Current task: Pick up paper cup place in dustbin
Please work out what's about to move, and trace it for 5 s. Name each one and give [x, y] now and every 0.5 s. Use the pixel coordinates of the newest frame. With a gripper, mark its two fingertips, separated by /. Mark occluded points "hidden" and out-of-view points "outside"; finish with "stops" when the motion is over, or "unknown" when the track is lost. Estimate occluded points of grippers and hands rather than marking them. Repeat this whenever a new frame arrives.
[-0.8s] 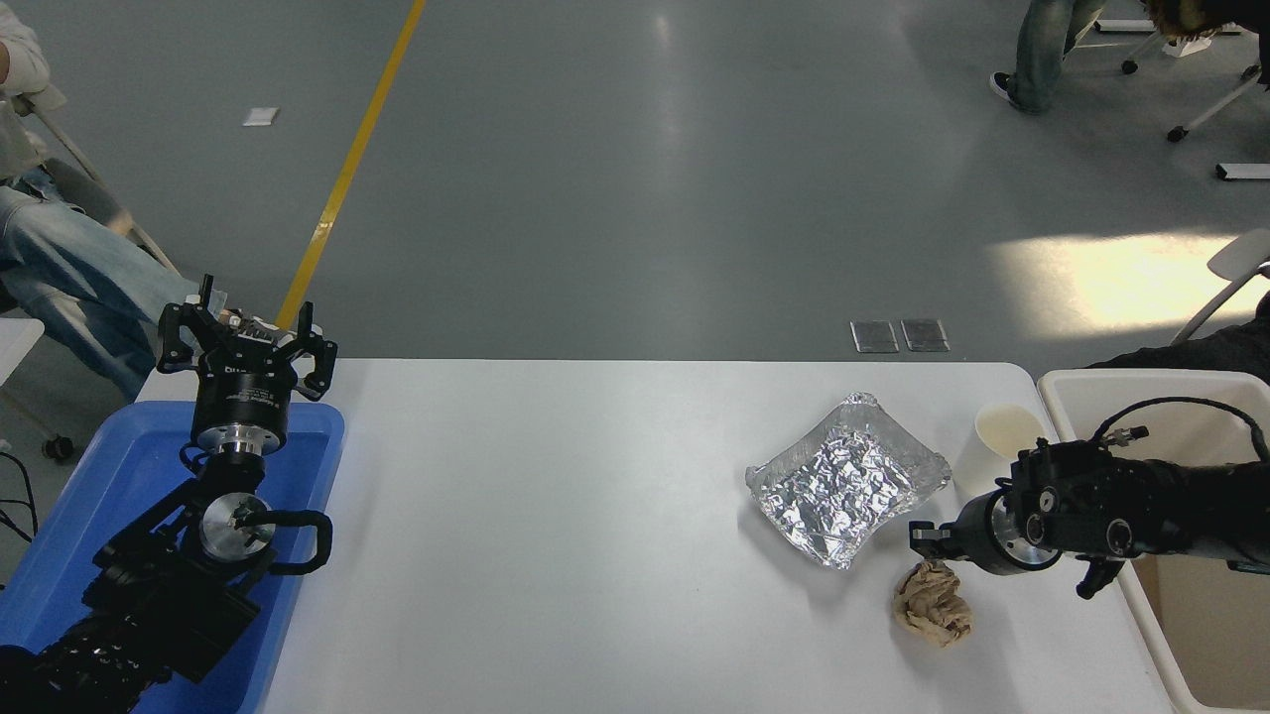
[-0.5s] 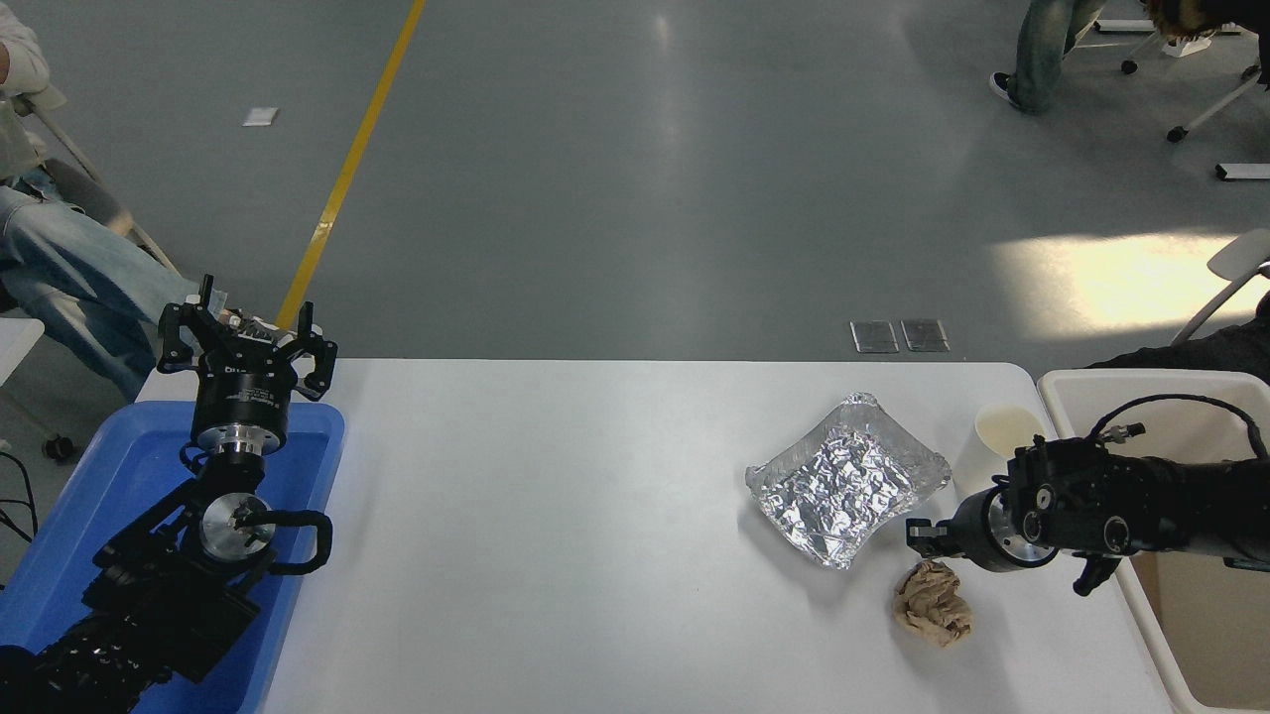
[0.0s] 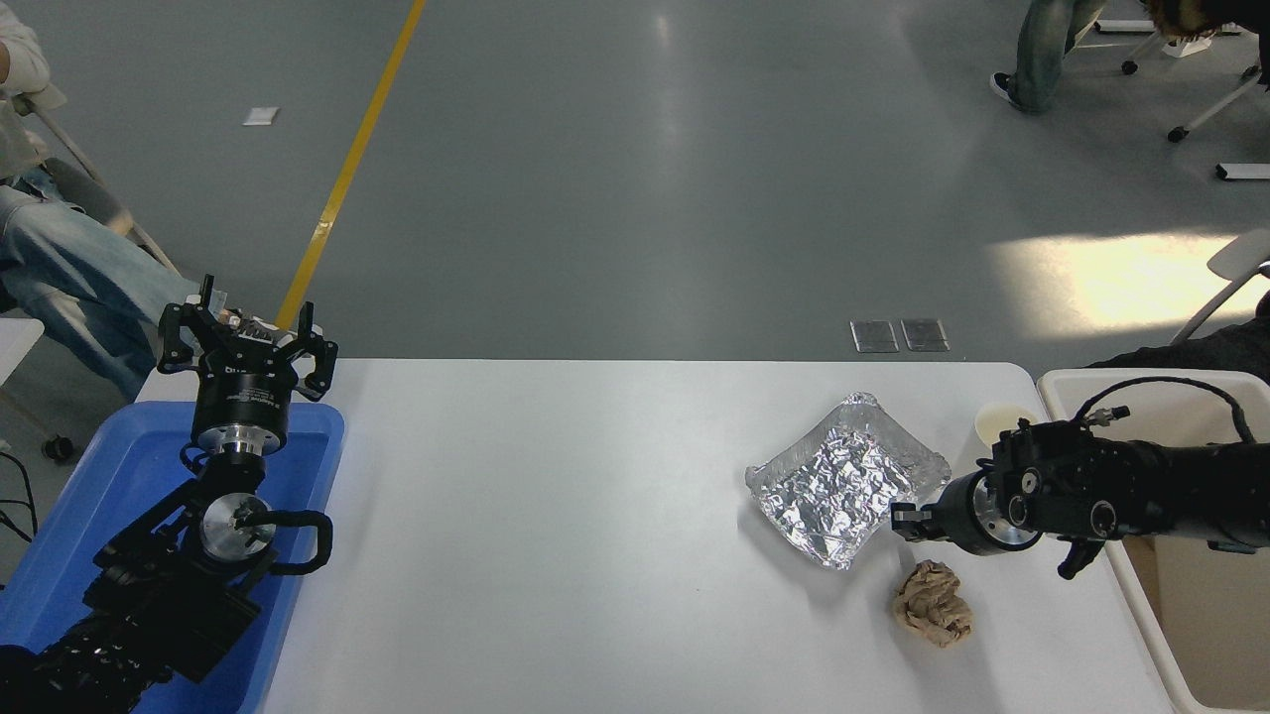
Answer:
white paper cup: [998, 448] [998, 448] [998, 448] [998, 448] [998, 448] [998, 448] [998, 448] [999, 451] [1004, 454] [1002, 415] [1040, 293]
robot's right gripper: [913, 527]/[915, 527] [932, 463]/[1011, 467] [986, 382]/[1080, 371] [947, 415]/[1051, 396] [940, 419]/[1048, 405] [1047, 371]/[1150, 356] [1051, 420]/[1143, 417] [1050, 444]/[1099, 449] [1053, 454]/[1053, 454] [1046, 409]/[1046, 409] [1099, 251]/[1099, 251]

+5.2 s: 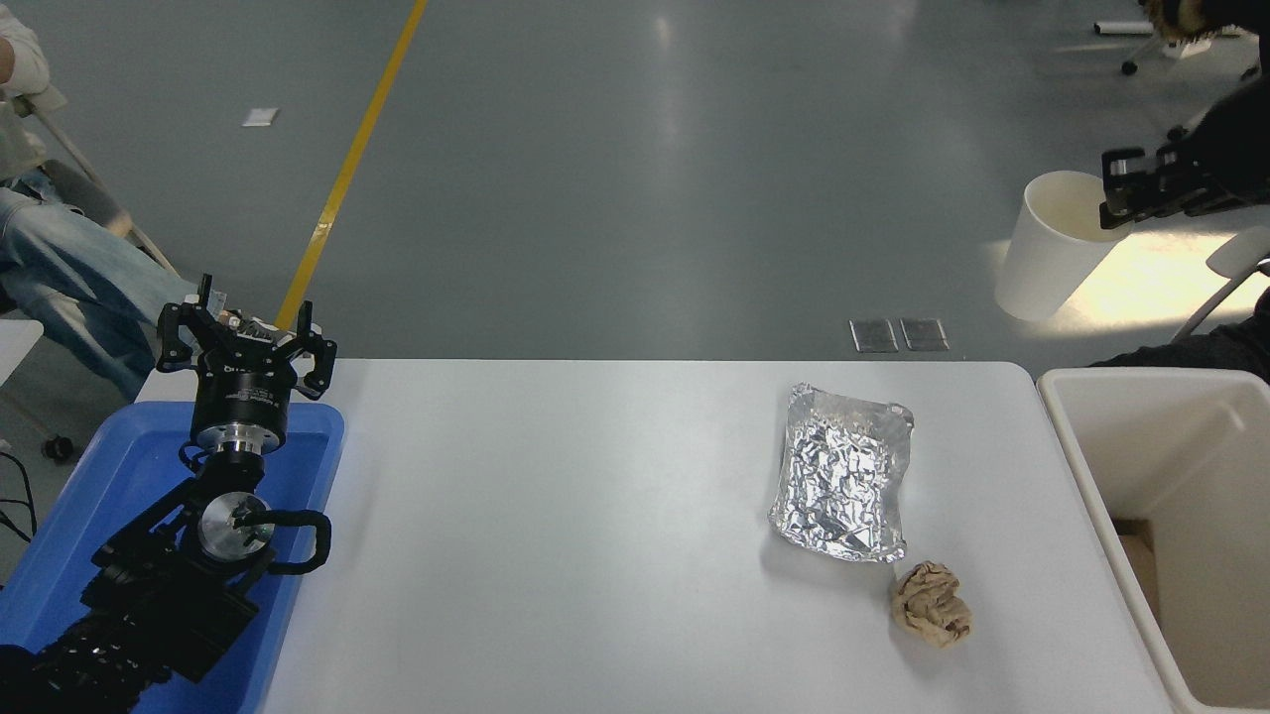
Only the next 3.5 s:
white paper cup: [1056, 242] [1256, 246] hidden [1255, 505] [1145, 597] hidden hidden hidden
robot's right gripper: [1126, 206]/[1126, 206] outside outside outside [1232, 516]/outside [1223, 342]/outside [974, 331]/[1065, 342] [888, 411]/[991, 408]

